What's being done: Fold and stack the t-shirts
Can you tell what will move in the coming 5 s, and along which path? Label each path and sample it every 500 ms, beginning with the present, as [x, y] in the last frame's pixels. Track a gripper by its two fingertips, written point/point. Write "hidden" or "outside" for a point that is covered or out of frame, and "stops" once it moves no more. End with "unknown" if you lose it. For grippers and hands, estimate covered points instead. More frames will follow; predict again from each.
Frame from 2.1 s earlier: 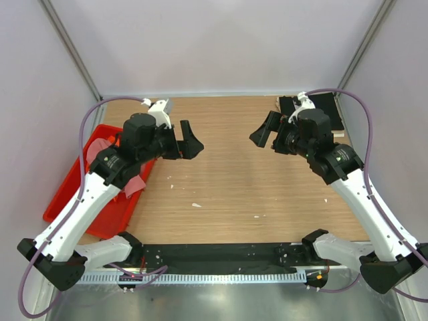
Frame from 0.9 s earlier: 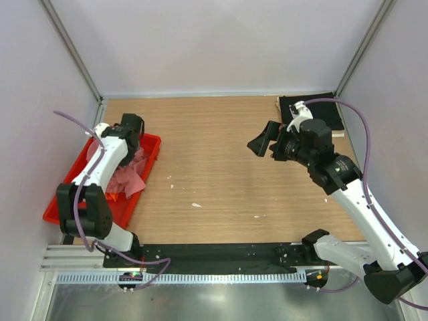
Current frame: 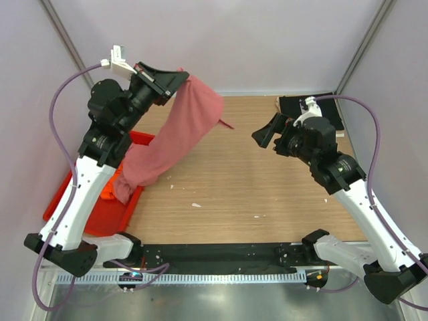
pink t-shirt: [173, 138] [208, 99] [223, 129] [219, 182] [221, 182] [235, 181] [248, 179] [251, 173] stops
robot's left gripper: [184, 72]/[184, 72] [216, 0]/[216, 0] [168, 92]/[168, 92] [165, 177]/[165, 177] [170, 179]/[170, 179] [177, 153]/[177, 153] [176, 152]/[176, 152] [174, 158]/[174, 158] [171, 155]/[174, 153] [170, 151]/[180, 145] [169, 150]/[180, 145]
robot's right gripper: [253, 134]/[273, 139] [253, 135]/[273, 140] [257, 144]/[276, 151] [266, 166]/[283, 176] [279, 172]/[281, 173] [304, 151]/[304, 151] [288, 137]/[288, 137] [254, 112]/[258, 113] [296, 148]/[304, 154] [302, 201]/[309, 208] [304, 208]/[308, 214]

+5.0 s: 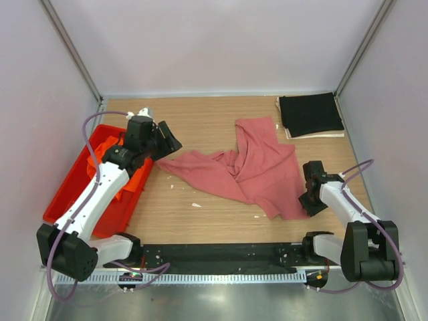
robot's left gripper: [169, 151]/[180, 145] [176, 156]/[189, 151] [196, 167]/[209, 166] [210, 165]/[210, 165] [204, 171]/[217, 173] [217, 152]/[217, 152] [202, 160]/[215, 164] [212, 165]/[212, 165] [196, 205]/[198, 206] [193, 170]/[206, 169] [201, 178]/[211, 178]
robot's right gripper: [304, 208]/[308, 214] [313, 194]/[313, 194] [311, 179]/[311, 179] [309, 174]/[309, 174] [307, 173]/[307, 173] [310, 169]/[310, 169] [311, 169]/[311, 169] [310, 169]/[310, 169] [312, 174]/[312, 174] [303, 181]/[303, 181] [299, 184]/[299, 184]

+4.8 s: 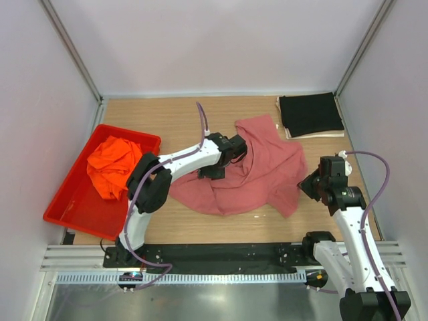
pink t-shirt: [245, 173] [245, 173] [245, 173] [254, 150] [253, 179] [243, 127] [251, 85] [239, 151] [235, 167] stops
robot's left gripper: [201, 178]/[212, 178] [203, 177]/[209, 177] [202, 178]/[202, 178] [141, 134]/[141, 134] [164, 134]/[164, 134] [160, 60]/[160, 60] [129, 76]/[129, 76] [155, 181]/[155, 181] [157, 191]/[157, 191] [154, 195]/[154, 195] [155, 184]/[155, 184]
robot's right gripper: [299, 184]/[299, 184] [297, 184]/[297, 184] [302, 182]/[302, 182] [349, 141]/[349, 141] [345, 133]/[345, 133] [321, 37]/[321, 37] [377, 58]/[377, 58] [317, 187]/[317, 187] [322, 196]/[322, 196] [323, 202]/[323, 202] [315, 178]/[315, 178]

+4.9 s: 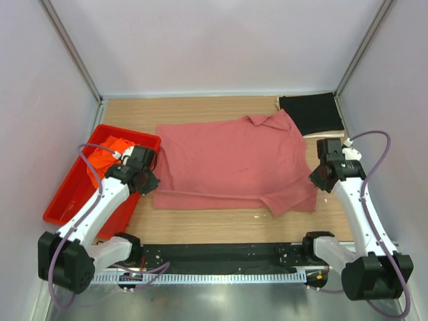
robot's left gripper: [154, 187]/[154, 187] [156, 177]/[156, 177] [156, 175]/[156, 175] [155, 174]/[155, 174] [157, 172]/[157, 172] [155, 170]/[157, 169] [169, 168]/[176, 165] [167, 190]/[174, 188] [165, 197]/[174, 195] [175, 188]/[184, 186] [176, 192]/[188, 190]
robot's right gripper: [317, 183]/[317, 183] [307, 168]/[307, 168] [306, 156]/[306, 156] [307, 153]/[307, 153] [304, 151]/[304, 151] [299, 147]/[303, 149] [301, 162]/[305, 166] [307, 186]/[310, 189] [316, 196]/[319, 201] [314, 186]/[315, 186] [312, 189]/[312, 189]

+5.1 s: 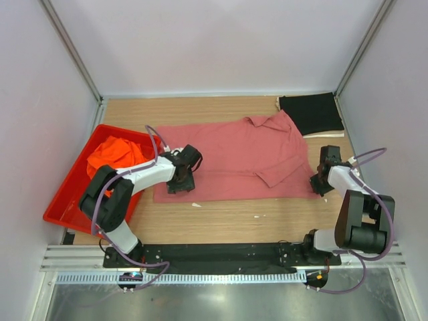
robot's left gripper: [177, 193]/[188, 190] [176, 199]/[188, 197] [166, 205]/[178, 202] [164, 181]/[177, 177] [164, 180]/[177, 176] [165, 181]/[177, 177] [165, 181]/[177, 178] [167, 183]/[179, 179] [168, 183]/[180, 180] [167, 188]/[179, 186] [178, 163]/[191, 159]
robot's right gripper: [315, 191]/[315, 191] [325, 200]/[325, 200] [294, 181]/[298, 187] [273, 180]/[277, 188] [274, 188]/[277, 196] [272, 188]/[275, 196] [272, 190]/[273, 191] [271, 176]/[271, 176] [264, 164]/[264, 164] [258, 161]/[259, 161] [259, 133]/[267, 137]

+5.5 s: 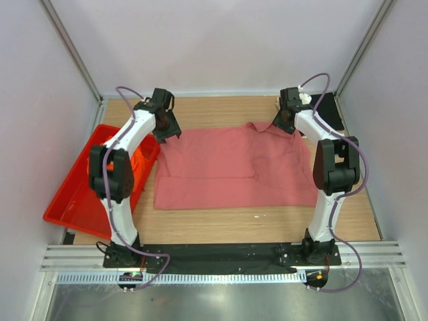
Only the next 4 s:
robot's left gripper: [168, 142]/[179, 137] [162, 145]/[170, 142] [160, 135]/[169, 132] [163, 128]/[172, 126] [163, 130]/[171, 128] [162, 126]/[169, 123] [159, 126]/[166, 124] [160, 132]/[165, 131] [163, 132]/[163, 132]
robot's right gripper: [277, 125]/[285, 130] [273, 123]/[281, 127] [275, 123]/[284, 126] [267, 123]/[275, 126] [266, 124]/[268, 126] [267, 123]/[267, 123] [264, 128]/[264, 128] [264, 129]/[264, 129] [267, 127]/[267, 127]

